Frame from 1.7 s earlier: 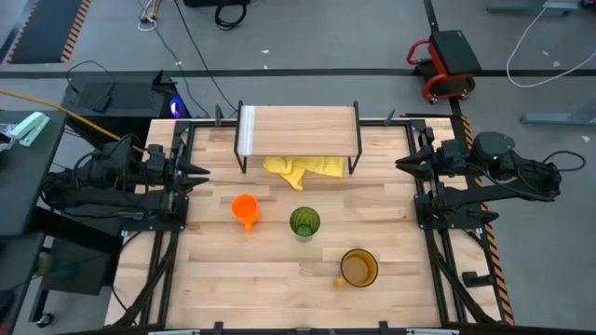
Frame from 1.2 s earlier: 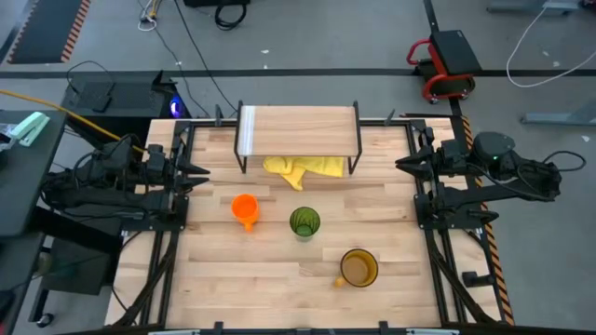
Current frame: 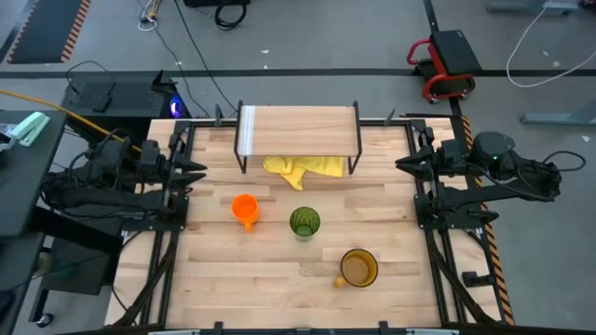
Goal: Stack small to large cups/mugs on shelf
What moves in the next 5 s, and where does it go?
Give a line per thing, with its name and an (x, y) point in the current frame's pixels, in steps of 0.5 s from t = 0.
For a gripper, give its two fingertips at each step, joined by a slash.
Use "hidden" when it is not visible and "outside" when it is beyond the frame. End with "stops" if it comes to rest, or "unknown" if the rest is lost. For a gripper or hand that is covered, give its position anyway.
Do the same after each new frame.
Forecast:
robot's left gripper: (208, 167)/(207, 173) (203, 157)/(200, 161) (218, 159)/(217, 164) (238, 170)/(238, 173) (231, 193)/(231, 194) (225, 198)/(226, 198) (223, 200)/(224, 200) (211, 209)/(212, 210) (213, 203)/(217, 206) stops
robot's right gripper: (394, 166)/(394, 162) (393, 165)/(393, 161) (394, 147)/(393, 145) (392, 158)/(389, 157) (376, 197)/(375, 196) (373, 213)/(373, 212) (369, 218)/(369, 217) (370, 220)/(370, 218) (369, 220)/(370, 218) (366, 209)/(367, 208) (348, 205)/(349, 203)

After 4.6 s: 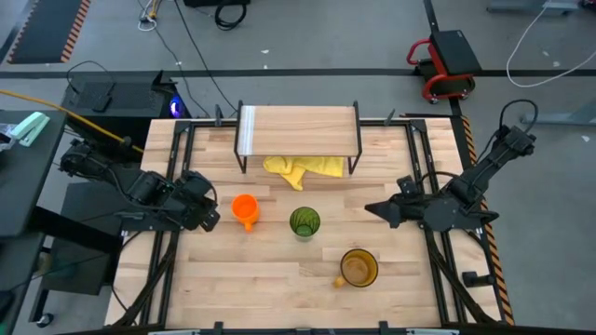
robot's left gripper: (214, 202)/(217, 205) (213, 199)/(217, 202) (213, 197)/(217, 200) (213, 198)/(217, 200) (212, 202)/(215, 204) (222, 209)/(225, 210) (229, 212)/(232, 214) (231, 210)/(234, 211) (225, 210)/(228, 211) (227, 212)/(230, 213) (232, 212)/(233, 212)
robot's right gripper: (364, 207)/(365, 206) (344, 199)/(345, 197) (318, 199)/(319, 194) (285, 191)/(289, 182) (271, 198)/(275, 190) (260, 203)/(264, 197) (260, 202)/(263, 197) (255, 203)/(259, 197) (256, 206)/(260, 201) (254, 201)/(258, 196) (253, 202)/(257, 197)

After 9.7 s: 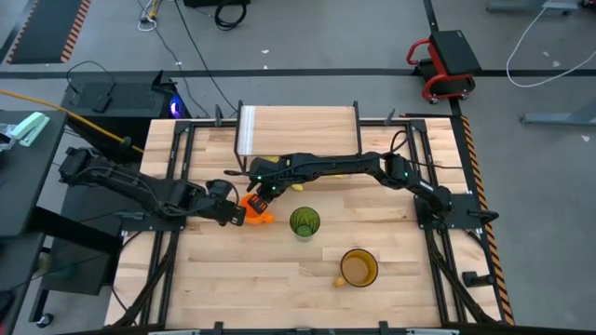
small orange mug: (254, 209) (259, 207) (263, 204) (267, 201) (275, 180) (284, 182) stops
robot's left gripper: (239, 210)/(239, 211) (241, 211)/(241, 211) (243, 211)/(244, 211) (243, 211)/(244, 212) (243, 211)/(244, 211) (243, 204)/(244, 204) (244, 196)/(245, 196) stops
robot's right gripper: (259, 198)/(260, 197) (264, 199)/(264, 199) (266, 194)/(266, 194) (272, 189)/(272, 189) (277, 170)/(277, 170) (280, 172)/(280, 172) (288, 177)/(291, 172) stops

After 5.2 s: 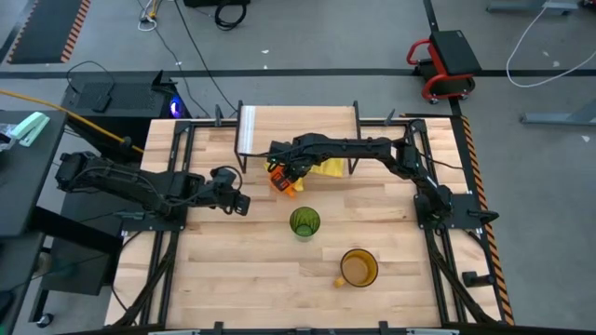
small orange mug: (282, 181) (282, 188) (291, 175) (301, 157) (311, 141) (320, 127) (323, 124) (324, 125) (326, 131) (331, 129) (332, 125)
robot's right gripper: (291, 176)/(294, 174) (288, 177)/(289, 176) (292, 177)/(292, 176) (306, 154)/(306, 154) (335, 113)/(335, 113) (333, 114)/(333, 114) (333, 113)/(334, 113) (333, 113)/(333, 113) (336, 123)/(336, 122) (339, 117)/(343, 115) (343, 112)/(349, 110)

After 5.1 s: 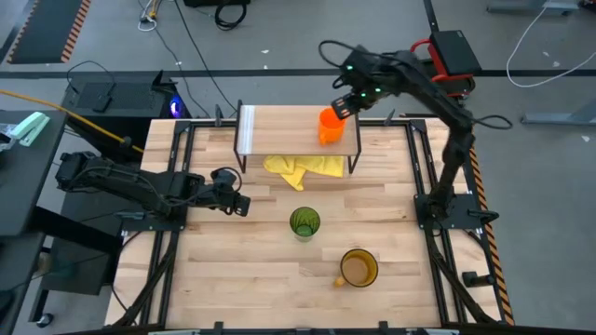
robot's left gripper: (246, 200)/(247, 201) (257, 189)/(258, 189) (272, 149)/(272, 149) (301, 133)/(301, 133) (319, 135)/(319, 135) (314, 136)/(314, 136) (314, 136)/(315, 136) (318, 140)/(319, 141) stops
robot's right gripper: (347, 110)/(352, 107) (337, 118)/(337, 118) (346, 139)/(346, 139) (351, 135)/(351, 135) (350, 124)/(350, 124) (343, 128)/(343, 128) stops

